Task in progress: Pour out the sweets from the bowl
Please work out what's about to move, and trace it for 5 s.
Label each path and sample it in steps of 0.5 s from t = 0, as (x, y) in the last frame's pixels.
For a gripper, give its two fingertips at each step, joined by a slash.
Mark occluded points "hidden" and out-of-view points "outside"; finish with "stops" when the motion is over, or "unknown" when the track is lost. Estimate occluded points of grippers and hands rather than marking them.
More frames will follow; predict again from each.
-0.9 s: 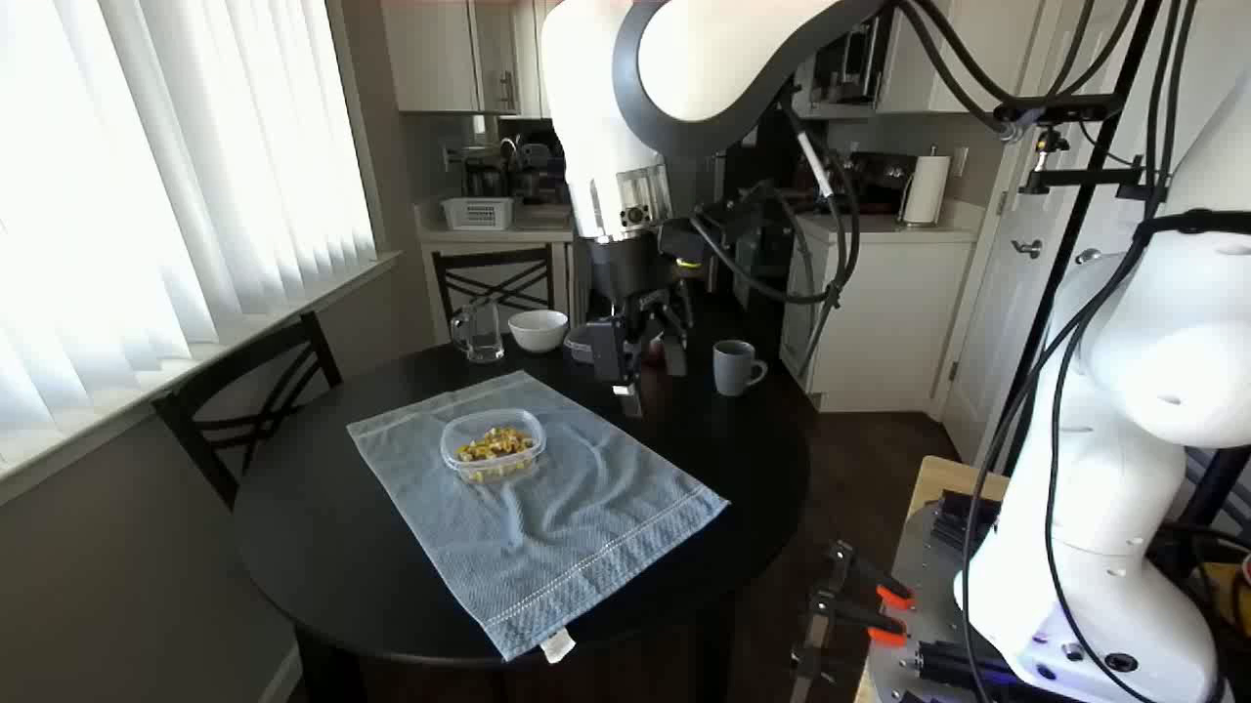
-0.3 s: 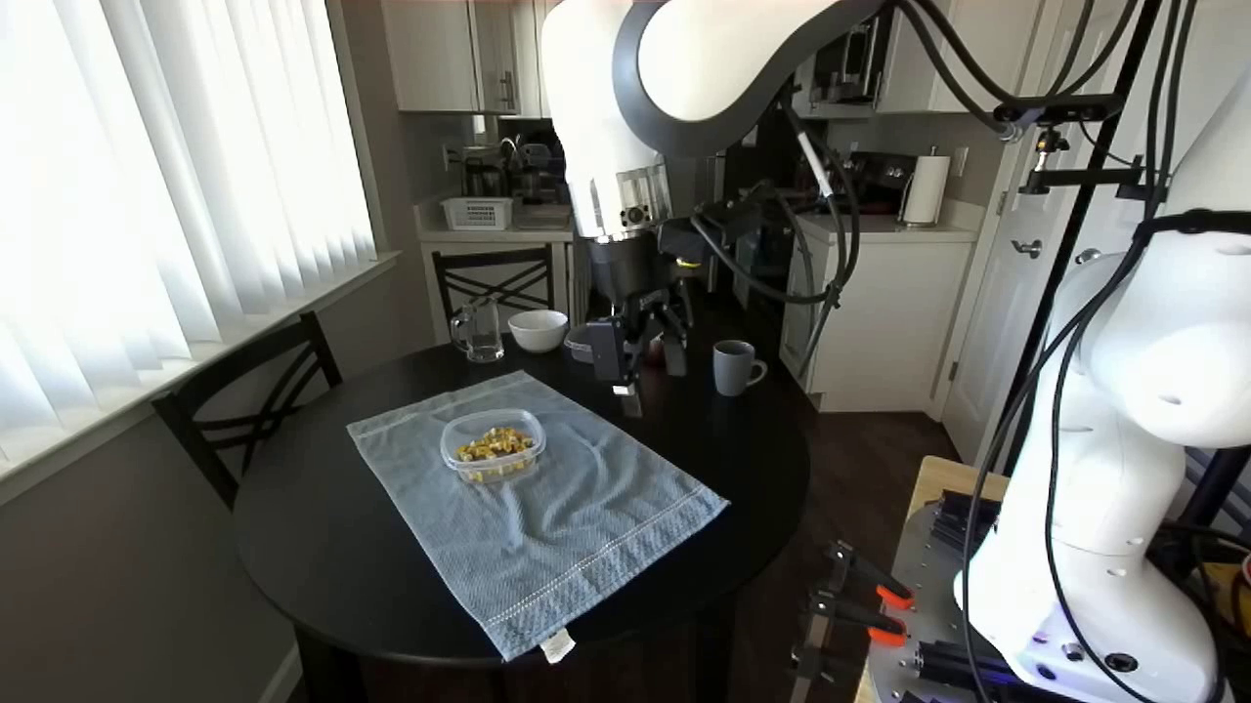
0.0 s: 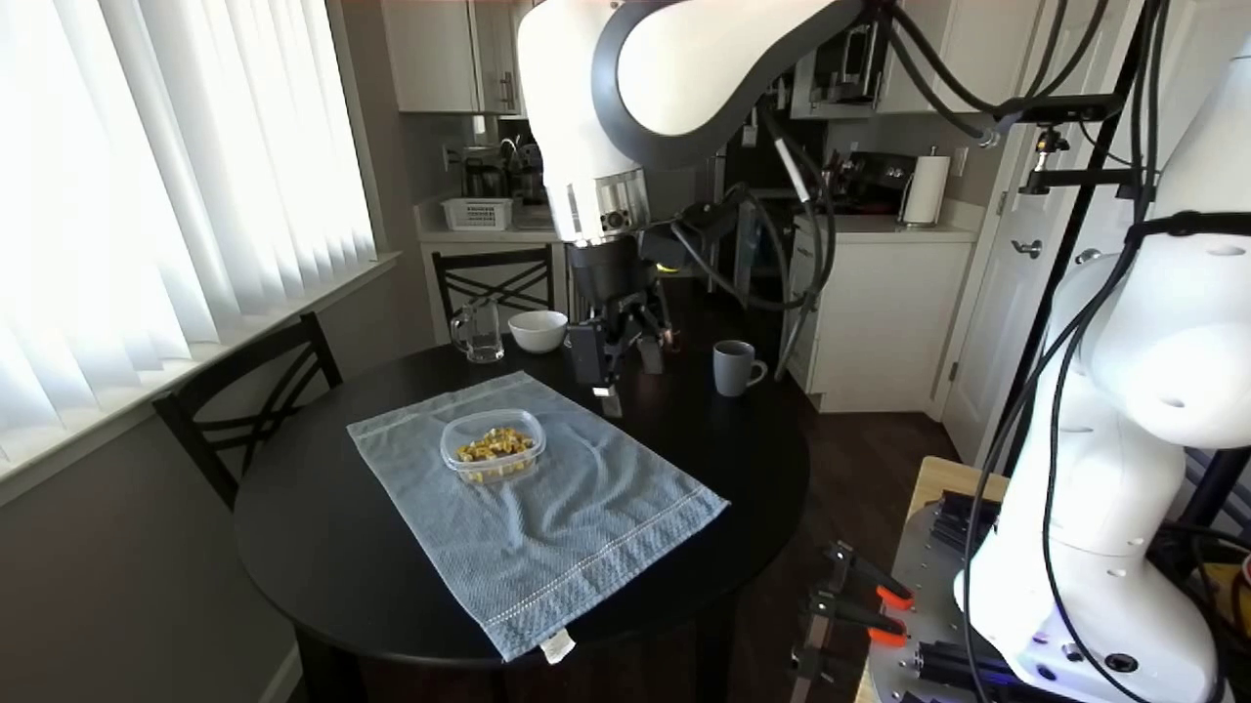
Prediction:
clear plastic bowl: (493, 445) (493, 445) (493, 445) (493, 445) (493, 445) (493, 445) (493, 445) (496, 447) (508, 449) (483, 416) (470, 407)
gold-wrapped sweets: (495, 451) (495, 451) (495, 451) (495, 451) (495, 451) (495, 451) (495, 452) (500, 455) (508, 457) (483, 428) (472, 423)
gripper: (656, 372)/(619, 412) (537, 411)/(495, 451) (478, 443)/(416, 463) (466, 457)/(401, 467) (451, 432)/(391, 436) (476, 414)/(422, 422) (482, 462)/(431, 475) (475, 468)/(450, 475) (464, 459)/(458, 461) (440, 408)/(437, 408) (438, 364)/(436, 362)

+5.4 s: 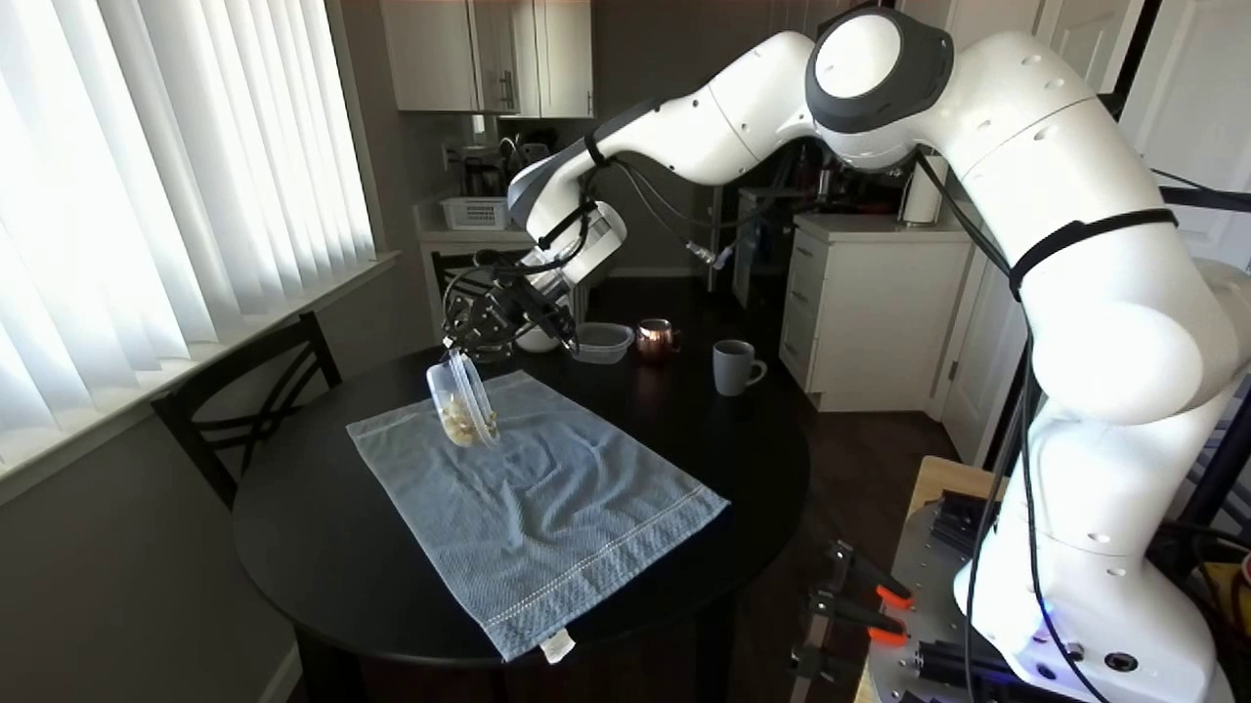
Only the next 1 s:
clear plastic bowl: (461, 400) (457, 362) (481, 365)
gold-wrapped sweets: (465, 420) (496, 432) (518, 465)
gripper: (443, 364)/(441, 361) (454, 314)/(453, 311) (489, 318)/(488, 315)

